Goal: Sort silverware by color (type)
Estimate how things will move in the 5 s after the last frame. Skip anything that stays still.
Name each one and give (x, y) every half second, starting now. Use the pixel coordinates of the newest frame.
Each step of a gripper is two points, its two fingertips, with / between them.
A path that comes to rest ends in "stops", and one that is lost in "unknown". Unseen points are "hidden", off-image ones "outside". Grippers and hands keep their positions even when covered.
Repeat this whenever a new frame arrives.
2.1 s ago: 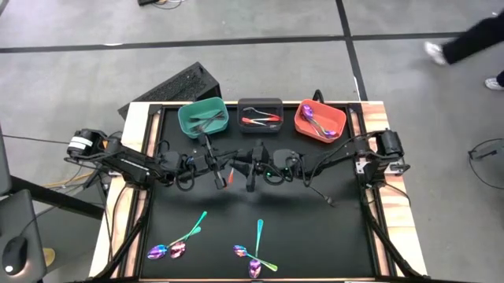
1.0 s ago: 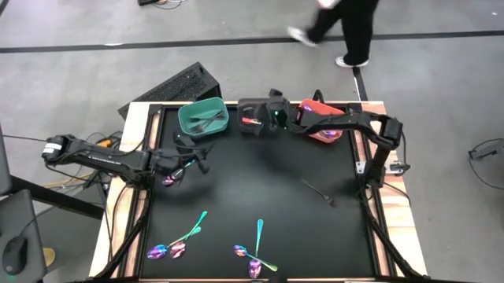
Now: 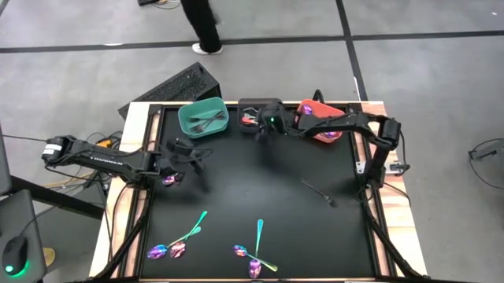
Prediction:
iridescent purple spoon: (180, 171) (180, 171) (180, 171) (201, 175) (224, 179) (233, 177) (236, 175) (236, 173) (235, 173) (235, 175) (261, 156)
black fork: (185, 169) (185, 168) (185, 168) (204, 172) (225, 175) (236, 175) hidden hidden hidden hidden (250, 167)
left gripper: (191, 157)/(198, 167) (187, 163)/(192, 170) (183, 168)/(187, 172) (203, 172)/(205, 176) (225, 174)/(226, 179) (235, 173)/(236, 179) (233, 170)/(234, 178) (226, 168)/(227, 175) (219, 165)/(222, 173) (214, 163)/(218, 173) (200, 153)/(206, 163)
right gripper: (257, 119)/(256, 128) (259, 139)/(258, 149) (262, 159)/(260, 169) (262, 163)/(260, 173) (263, 165)/(260, 175) (264, 167)/(261, 176) (257, 167)/(254, 176) (242, 168)/(240, 176) (233, 170)/(233, 176) (234, 172)/(234, 176) (253, 153)/(253, 156)

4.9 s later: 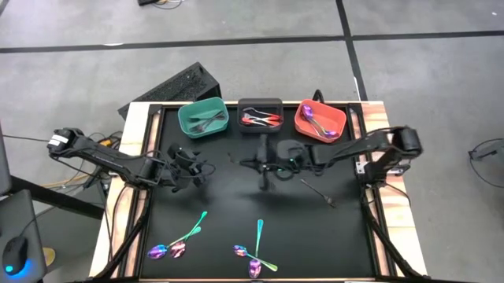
iridescent purple spoon: (249, 164) (310, 121) (315, 127) stops
black fork: (247, 164) (263, 175) (263, 175) (263, 175) (263, 175) (263, 177) (264, 182) (264, 186) (264, 188) (264, 189) (260, 183)
right gripper: (240, 161)/(240, 164) (306, 119)/(305, 123) (313, 125)/(311, 128) (300, 132)/(295, 141) (272, 156)/(267, 164) (263, 171)/(258, 179) (265, 178)/(261, 184) (266, 184)/(263, 188) (265, 186)/(263, 189) (263, 186)/(261, 189) (260, 182)/(258, 185)

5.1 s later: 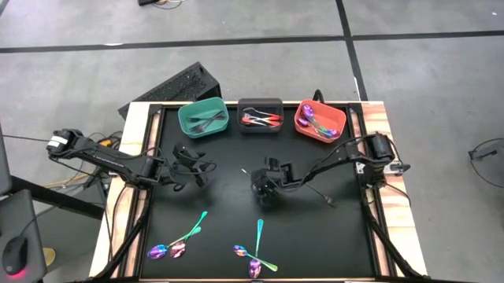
black fork: (258, 181) (258, 181) (253, 178) (249, 172) (228, 136) (225, 136) (223, 136) (215, 130) (206, 123) stops
left gripper: (206, 154)/(212, 163) (206, 153)/(212, 163) (212, 157)/(217, 167) (223, 160)/(227, 170) (206, 126)/(209, 134) (212, 127)/(214, 133) (218, 128)/(219, 132) (212, 126)/(213, 129) (203, 124)/(206, 126) (201, 122)/(205, 125) (203, 122)/(210, 127)
right gripper: (259, 180)/(257, 183) (260, 180)/(258, 183) (255, 177)/(254, 180) (250, 171)/(249, 175) (228, 134)/(228, 138) (227, 134)/(227, 138) (225, 134)/(225, 139) (225, 132)/(224, 138) (226, 129)/(225, 136) (227, 131)/(226, 139) (231, 136)/(229, 144)

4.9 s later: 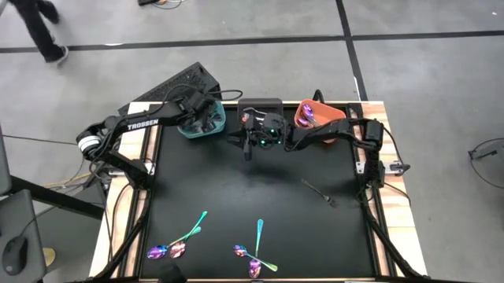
black fork: (319, 193) (319, 193) (319, 193) (319, 193) (318, 193) (311, 187) (272, 166) (267, 169) (265, 171) (253, 160) (224, 133)
left gripper: (199, 123)/(208, 127) (217, 125)/(221, 133) (230, 147)/(231, 155) (232, 151)/(233, 159) (232, 152)/(234, 160) (234, 156)/(235, 164) (243, 158)/(243, 166) (257, 160)/(257, 170) (264, 165)/(263, 172) (252, 158)/(252, 161) (226, 132)/(226, 135)
right gripper: (228, 134)/(227, 141) (246, 148)/(244, 157) (285, 171)/(282, 180) (310, 184)/(305, 192) (318, 190)/(316, 193) (309, 183)/(307, 186) (273, 165)/(272, 168) (267, 168)/(266, 171) (266, 170)/(266, 174) (268, 165)/(267, 170) (271, 156)/(269, 161)

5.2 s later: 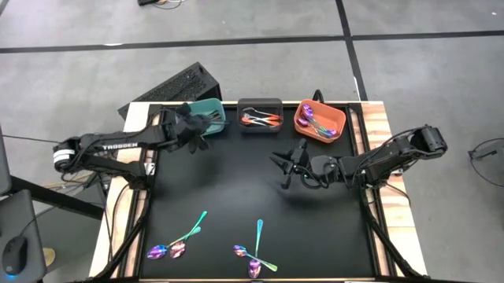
black fork: (213, 123) (209, 123) (205, 124) stops
iridescent purple spoon: (173, 244) (173, 244) (173, 244) (173, 244) (173, 244) (173, 244) (174, 240) (183, 220) (207, 191) (230, 168) (242, 162)
iridescent pink spoon: (188, 235) (188, 235) (188, 235) (188, 235) (188, 235) (188, 235) (189, 234) (192, 231) (196, 230) stops
left gripper: (215, 121)/(216, 124) (209, 122)/(213, 126) (203, 123)/(209, 128) (216, 117)/(218, 127) (192, 179)/(196, 188) (171, 240)/(177, 248) (175, 237)/(177, 241) (184, 218)/(186, 222) (205, 189)/(206, 192) (225, 165)/(226, 168) (236, 157)/(236, 161)
right gripper: (272, 153)/(269, 158) (273, 154)/(270, 159) (273, 155)/(270, 160) (273, 163)/(271, 169) (275, 172)/(273, 179) (276, 178)/(275, 185) (276, 177)/(275, 184) (276, 177)/(275, 184) (274, 173)/(273, 180) (272, 168)/(270, 176) (270, 163)/(267, 171)

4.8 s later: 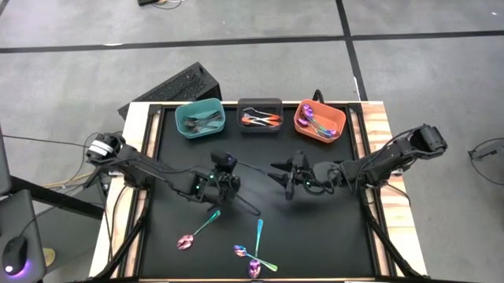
iridescent purple spoon: (239, 164) (247, 159) (269, 141) (302, 128) (322, 122) (324, 120) (315, 118) (311, 112) (319, 115) (321, 119) (320, 120)
left gripper: (233, 160)/(234, 163) (239, 154)/(240, 158) (230, 148)/(238, 152) (217, 144)/(227, 147) (213, 142)/(223, 147) (215, 142)/(224, 147) (215, 142)/(225, 147) (215, 143)/(225, 148) (215, 143)/(225, 149) (213, 149)/(223, 154) (208, 163)/(218, 167)
right gripper: (271, 164)/(268, 174) (269, 160)/(267, 167) (287, 147)/(285, 151) (316, 136)/(313, 139) (332, 132)/(330, 134) (334, 130)/(332, 132) (329, 128)/(327, 131) (328, 125)/(326, 128) (335, 126)/(332, 128) (335, 128)/(332, 131) (328, 133)/(325, 137)

